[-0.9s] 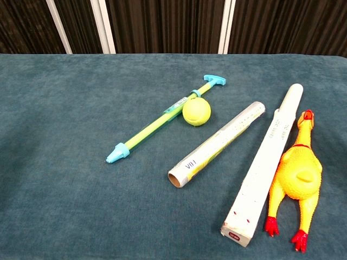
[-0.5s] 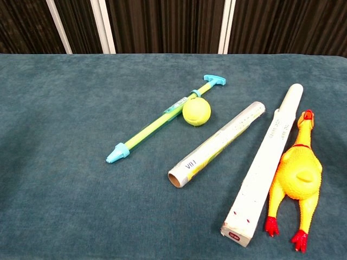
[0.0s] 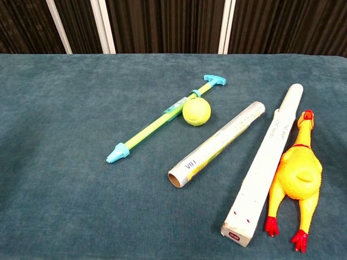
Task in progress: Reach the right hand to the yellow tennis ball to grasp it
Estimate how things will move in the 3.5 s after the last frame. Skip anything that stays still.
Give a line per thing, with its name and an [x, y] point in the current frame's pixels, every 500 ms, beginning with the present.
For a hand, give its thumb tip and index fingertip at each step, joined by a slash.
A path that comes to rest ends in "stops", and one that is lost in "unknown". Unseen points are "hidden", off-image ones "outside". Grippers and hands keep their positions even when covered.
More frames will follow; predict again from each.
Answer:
yellow tennis ball: [197, 112] [197, 112] [197, 112] [197, 112] [197, 112] [197, 112] [195, 115] [199, 92]
right robot hand: outside outside [344, 102]/[316, 25] [247, 107]/[217, 55] [219, 127]/[199, 85] [205, 127]/[192, 95] [198, 125]/[193, 99] [202, 102]/[199, 75]

